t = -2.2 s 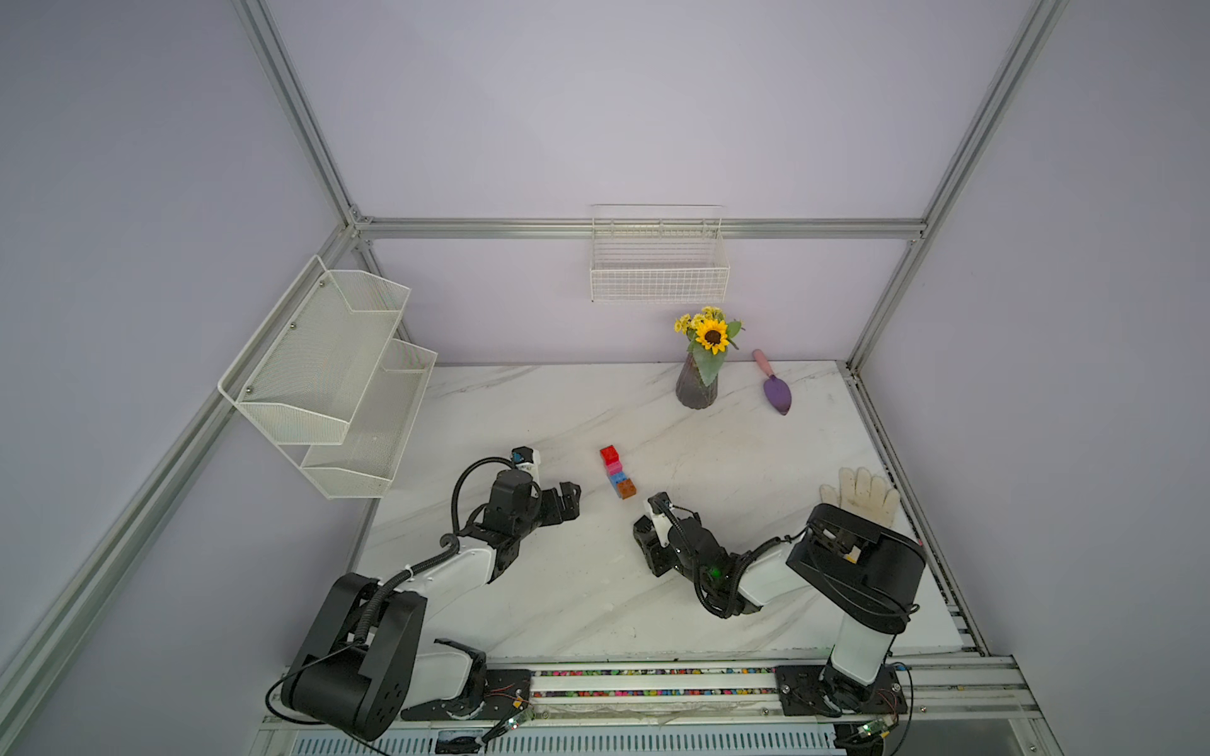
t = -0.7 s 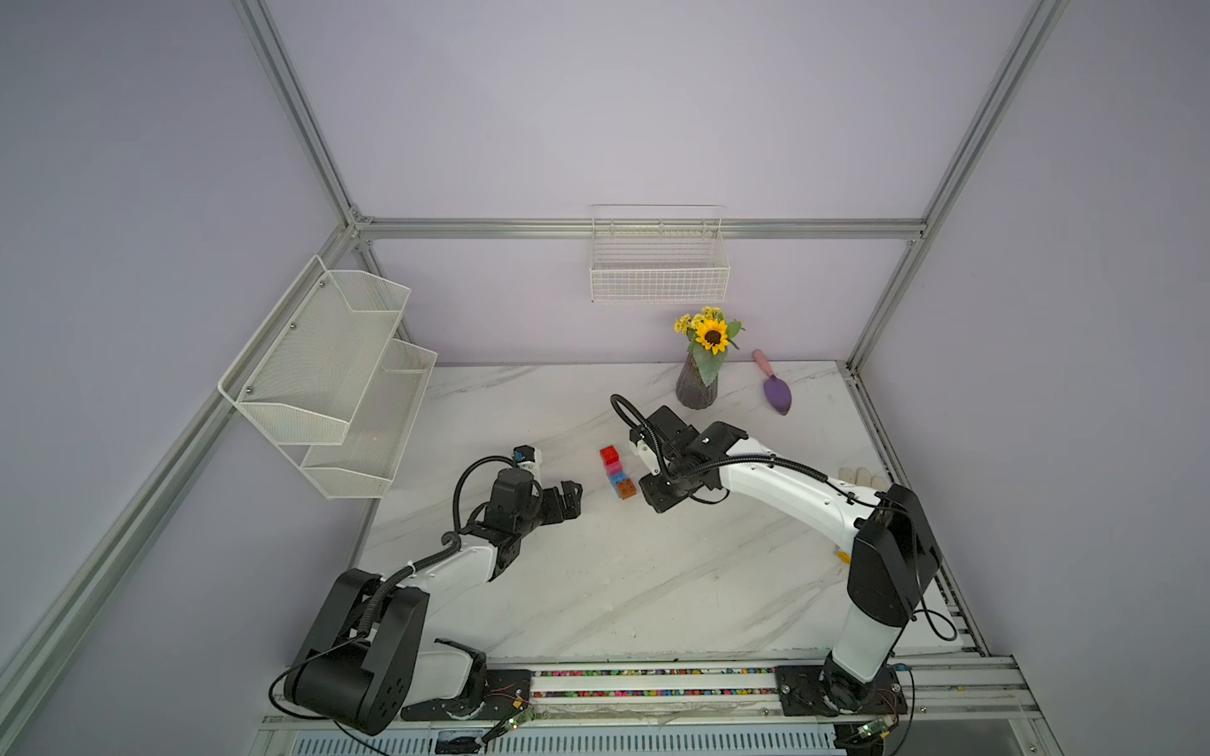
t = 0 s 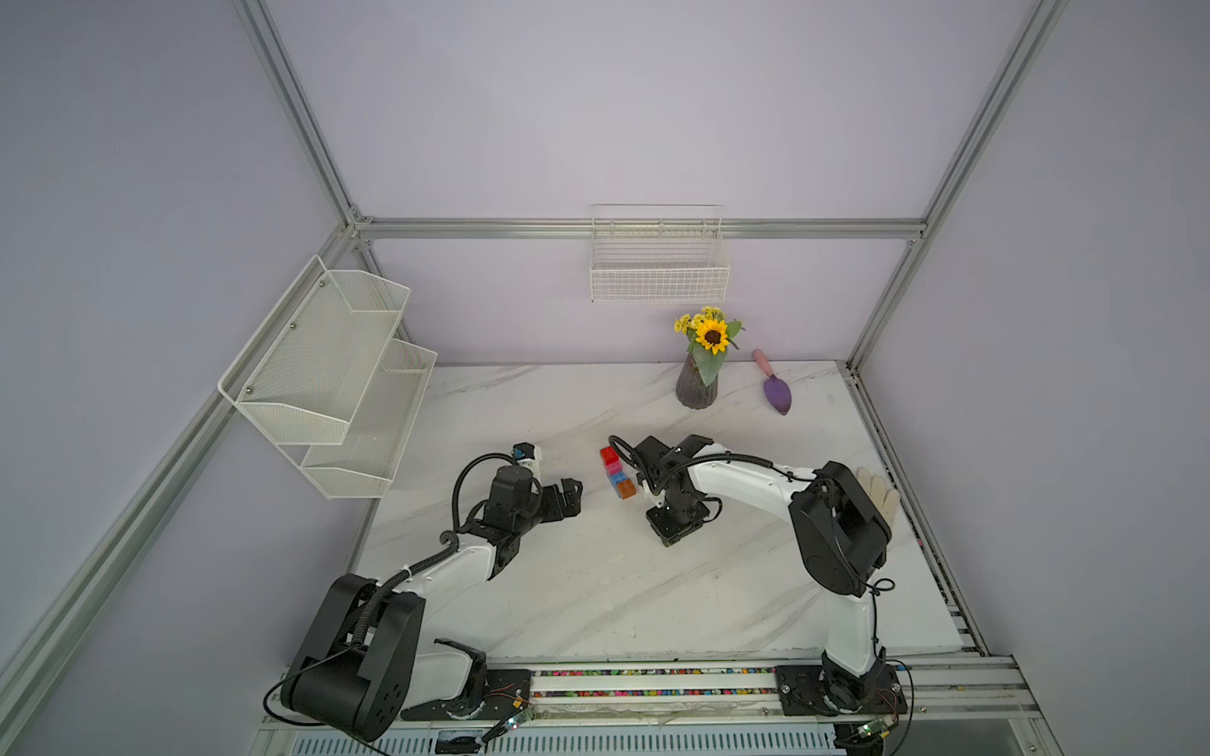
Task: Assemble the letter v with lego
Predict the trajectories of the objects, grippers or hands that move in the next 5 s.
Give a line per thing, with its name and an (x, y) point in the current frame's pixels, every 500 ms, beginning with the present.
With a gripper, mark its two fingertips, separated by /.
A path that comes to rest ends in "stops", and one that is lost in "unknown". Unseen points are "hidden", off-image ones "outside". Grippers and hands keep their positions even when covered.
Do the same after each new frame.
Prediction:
robot's left gripper: (541, 492)/(581, 486) (541, 492)/(581, 486) (541, 493)/(581, 486) (546, 494)/(585, 488) (565, 482)/(602, 476) (577, 477)/(615, 474) stops
robot's right gripper: (665, 543)/(678, 536) (664, 547)/(681, 538) (658, 540)/(674, 534) (654, 534)/(668, 530) (644, 511)/(658, 506) (630, 495)/(643, 491) stops

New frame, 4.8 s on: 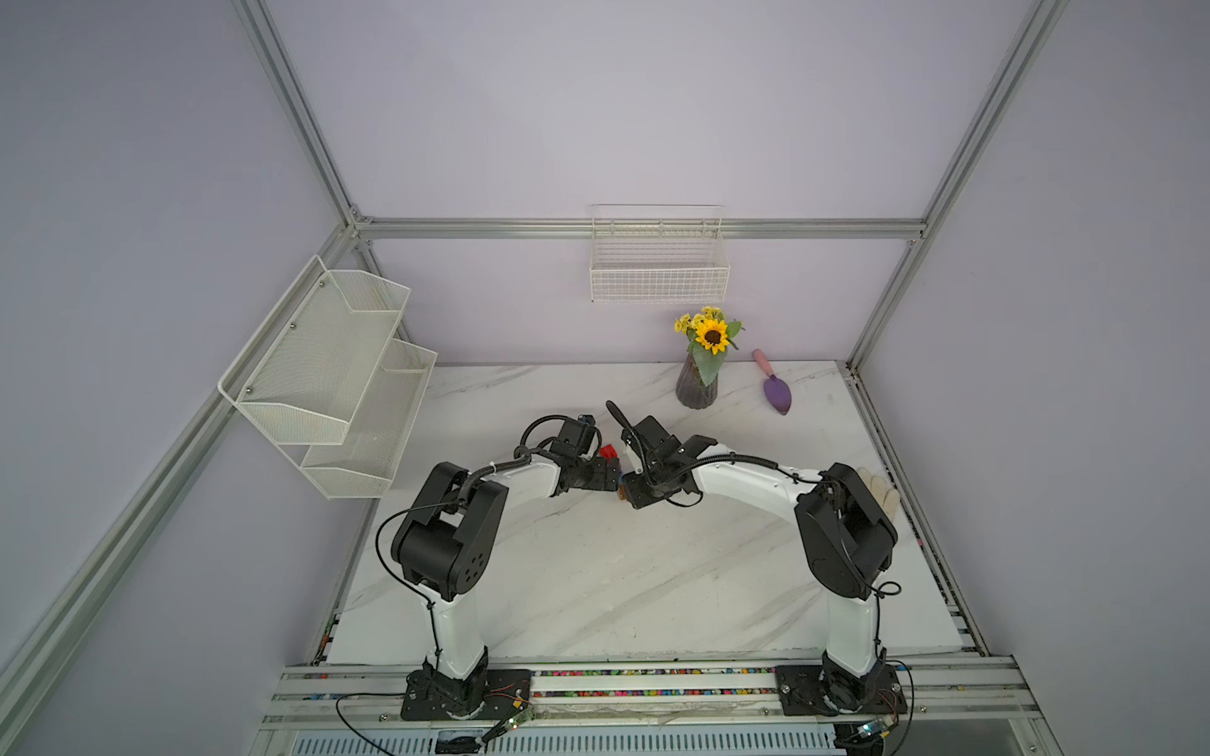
robot's left gripper: (577, 473)/(617, 475) (576, 475)/(616, 477) (570, 485)/(611, 487) (568, 495)/(610, 496) (577, 495)/(619, 498) (579, 493)/(622, 496) (579, 487)/(622, 490) (593, 490)/(635, 496) (606, 488)/(649, 493) (606, 491)/(649, 495) (605, 501)/(649, 505)
robot's right gripper: (626, 497)/(639, 492) (626, 497)/(640, 492) (628, 500)/(642, 495) (632, 497)/(645, 492) (641, 495)/(655, 490) (641, 494)/(655, 489) (642, 498)/(656, 494) (651, 489)/(664, 485) (666, 481)/(681, 479) stops

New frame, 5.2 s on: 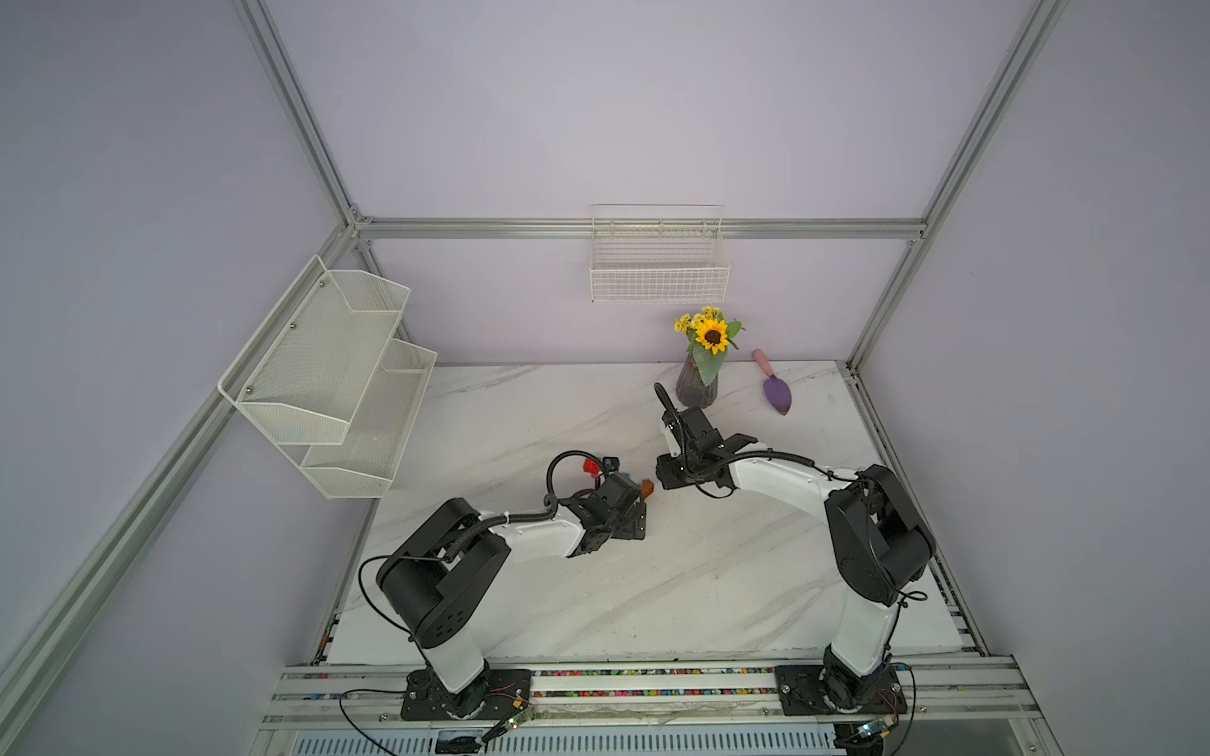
orange lego brick: (645, 490) (645, 490) (647, 493) (649, 496) (653, 498) (659, 498) (662, 499) stops
robot's left gripper: (595, 512)/(639, 515) (577, 504)/(623, 504) (560, 502)/(608, 500) (560, 502)/(607, 499) (572, 507)/(618, 506) (599, 482)/(644, 482) (599, 494)/(643, 495) (599, 492)/(643, 492) (606, 490)/(650, 489) stops
robot's right gripper: (657, 473)/(671, 471) (631, 470)/(644, 467) (628, 475)/(641, 472) (643, 482)/(656, 478) (651, 490)/(665, 486) (663, 508)/(678, 505) (662, 512)/(676, 509) (672, 502)/(686, 501) stops

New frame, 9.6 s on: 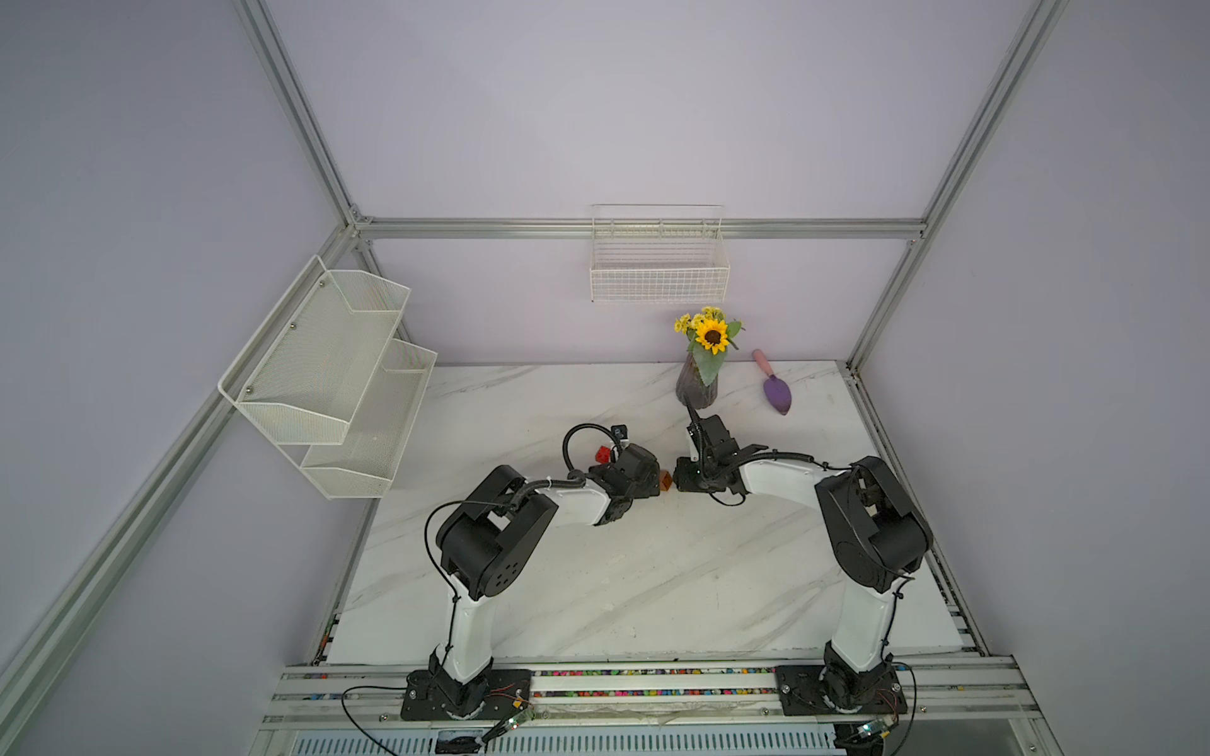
orange lego brick: (665, 480) (669, 480) (669, 480) hidden hidden (698, 497) hidden hidden hidden hidden (701, 516)
robot's left gripper: (609, 476)/(651, 473) (616, 474)/(658, 473) (618, 474)/(660, 473) (625, 478)/(668, 479) (631, 485)/(674, 487) (644, 491)/(688, 496) (662, 494)/(707, 499) (671, 494)/(717, 499) (649, 480)/(696, 483) (612, 493)/(658, 495) (606, 491)/(650, 490)
robot's right gripper: (674, 478)/(687, 479) (671, 475)/(685, 477) (670, 475)/(684, 476) (678, 477)/(691, 479) (684, 489)/(697, 490) (700, 505)/(713, 506) (712, 516)/(726, 518) (718, 524)/(733, 525) (736, 526)/(757, 529) (726, 495)/(749, 500) (696, 502)/(719, 505)

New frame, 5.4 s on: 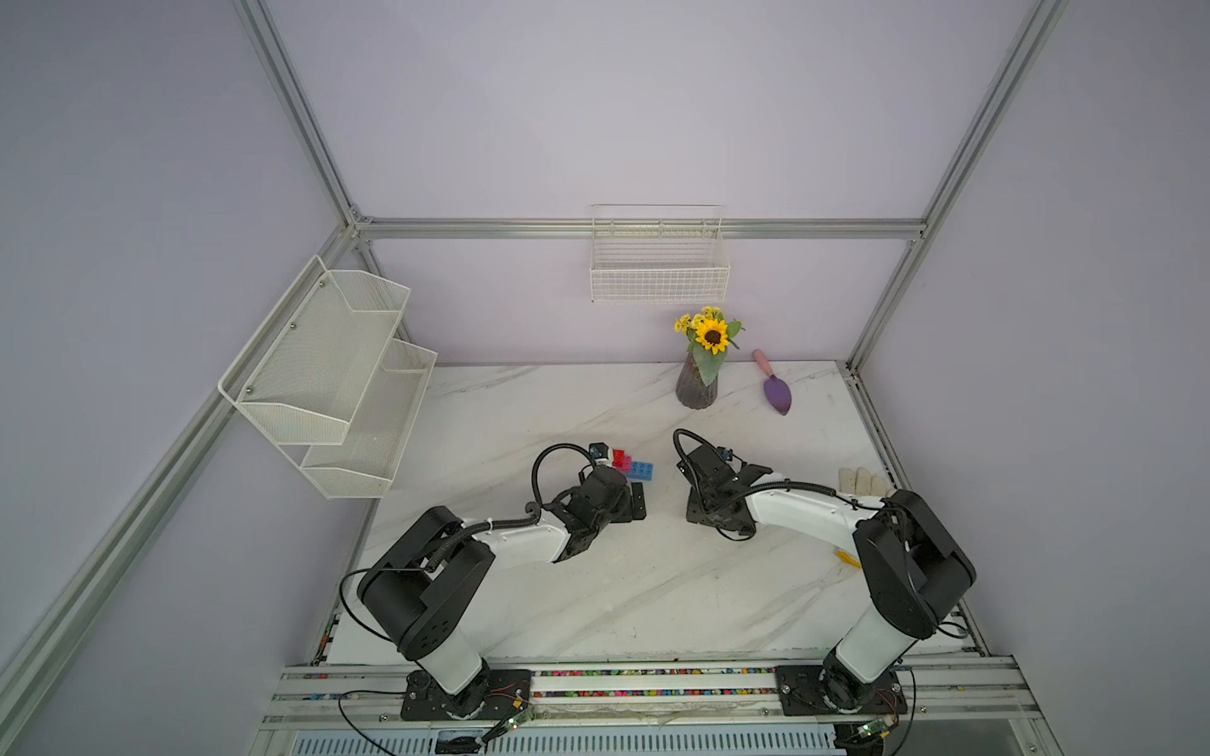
robot's left gripper: (599, 493)/(643, 491) (602, 491)/(644, 489) (603, 494)/(645, 491) (602, 495)/(645, 492) (599, 495)/(641, 492) (596, 496)/(639, 495) (600, 490)/(643, 489) (600, 493)/(643, 493) (608, 500)/(651, 506) (653, 508)/(688, 538) (674, 495)/(702, 530)
robot's right gripper: (695, 509)/(718, 514) (693, 500)/(716, 505) (695, 505)/(716, 508) (698, 506)/(713, 508) (687, 486)/(702, 488) (692, 503)/(706, 504) (690, 502)/(704, 503) (681, 489)/(700, 491) (679, 461)/(698, 464) (700, 455)/(721, 459) (712, 468)/(734, 473)

